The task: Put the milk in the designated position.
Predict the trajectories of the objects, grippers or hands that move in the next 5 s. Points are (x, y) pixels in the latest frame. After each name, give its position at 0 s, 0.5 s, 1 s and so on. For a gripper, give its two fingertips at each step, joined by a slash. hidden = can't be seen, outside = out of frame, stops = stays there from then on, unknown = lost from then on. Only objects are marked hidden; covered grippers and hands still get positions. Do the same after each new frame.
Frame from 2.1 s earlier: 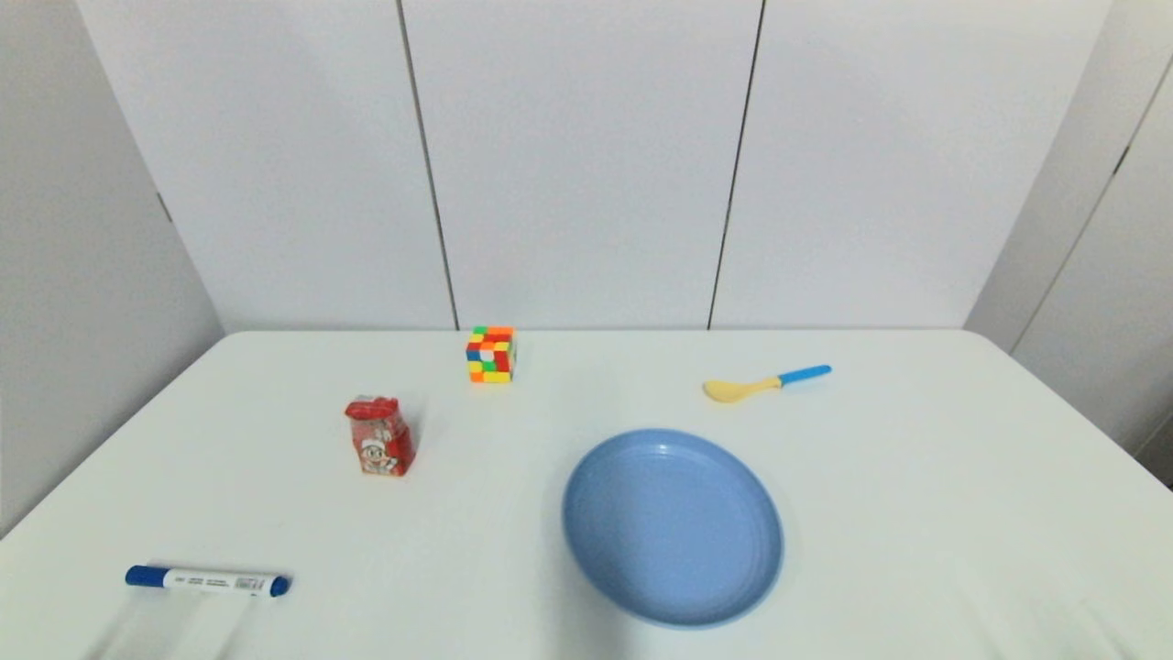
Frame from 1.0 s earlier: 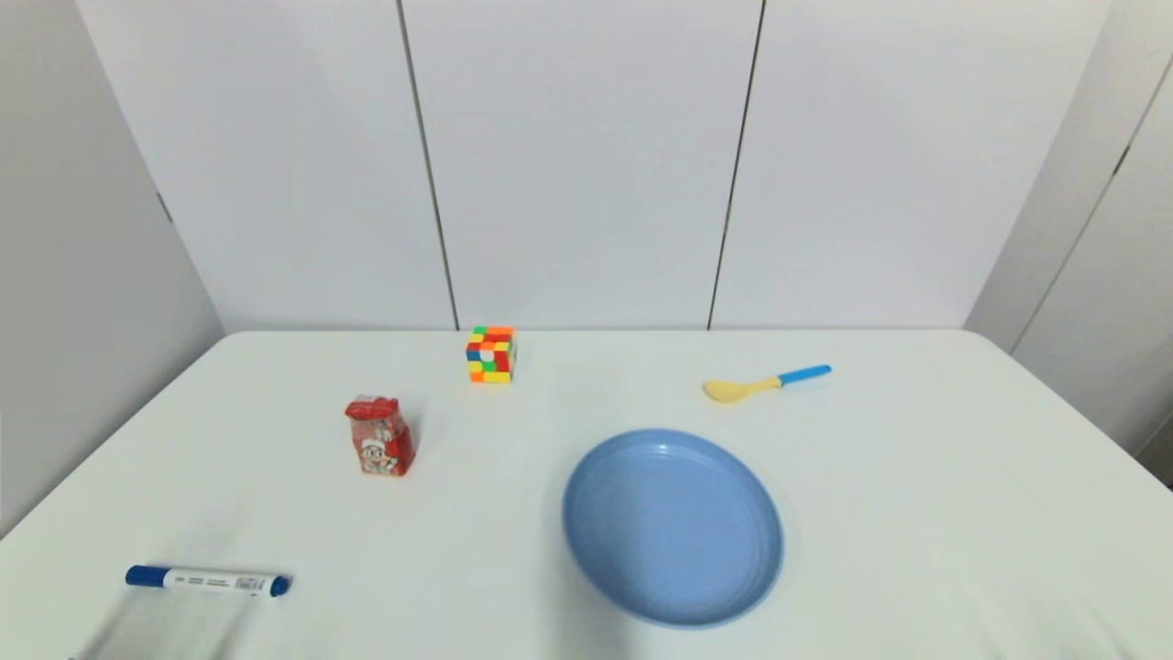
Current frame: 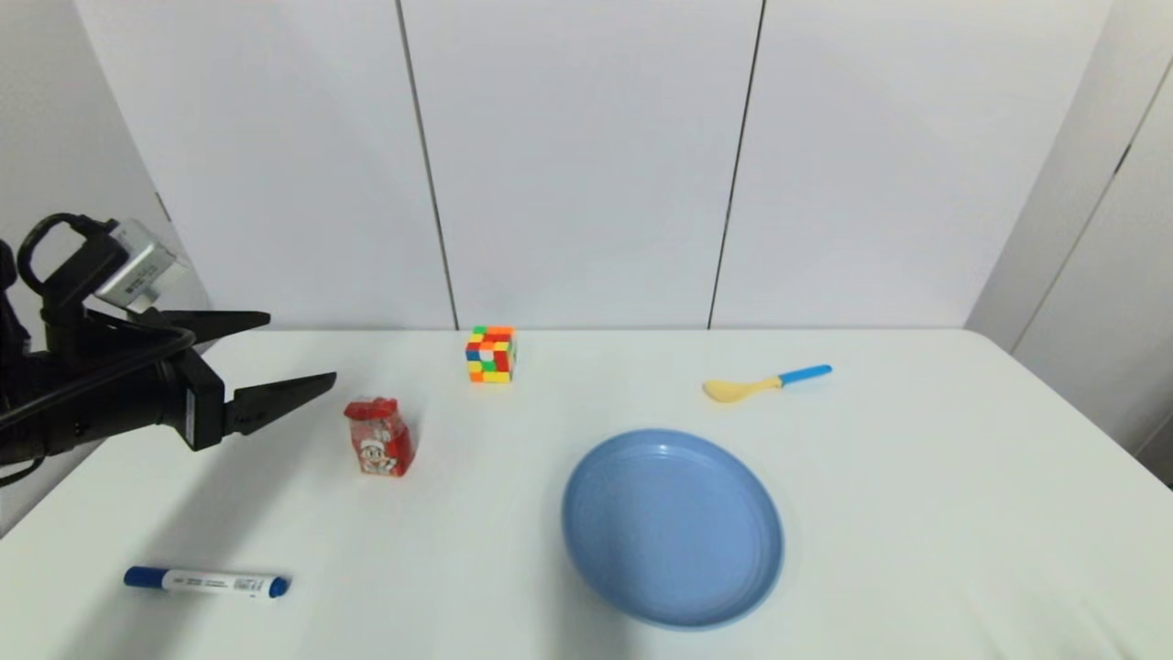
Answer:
red milk carton: (379, 436) (379, 436) (379, 436) (379, 436) (379, 436) (379, 436) (378, 435) (374, 429) (435, 427) (496, 424) (515, 415)
robot's left gripper: (264, 324)/(331, 378) (289, 325)/(313, 394) (330, 374)/(341, 441) (377, 403)/(377, 471) (392, 410)/(389, 475) (390, 409)/(387, 468) (386, 422)/(386, 434) (381, 423)/(381, 432) (433, 405)/(435, 414) (496, 407)/(505, 414) (514, 390)/(526, 395)

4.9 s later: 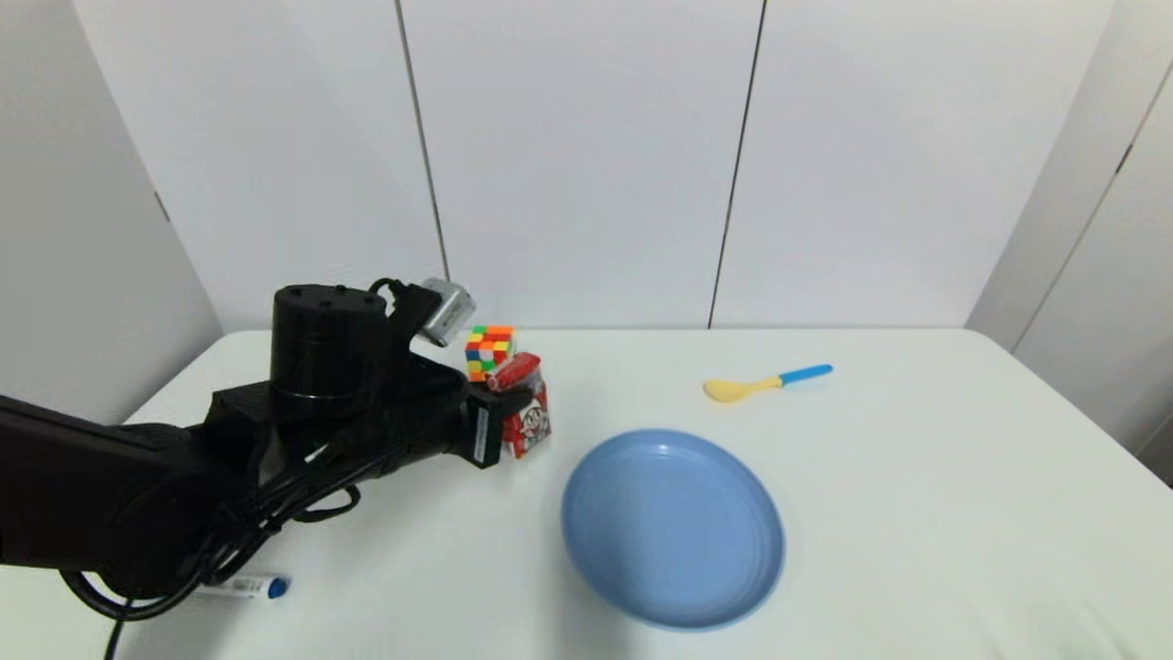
red milk carton: (519, 405) (505, 443) (505, 465) (506, 484) stops
robot's left gripper: (511, 392)/(523, 397) (500, 424)/(512, 430) (488, 438)/(500, 444) (495, 445)/(528, 460) (476, 440)/(538, 468) (397, 485)/(473, 538) (214, 471)/(305, 537) (11, 468)/(150, 510) outside/(94, 592) outside outside

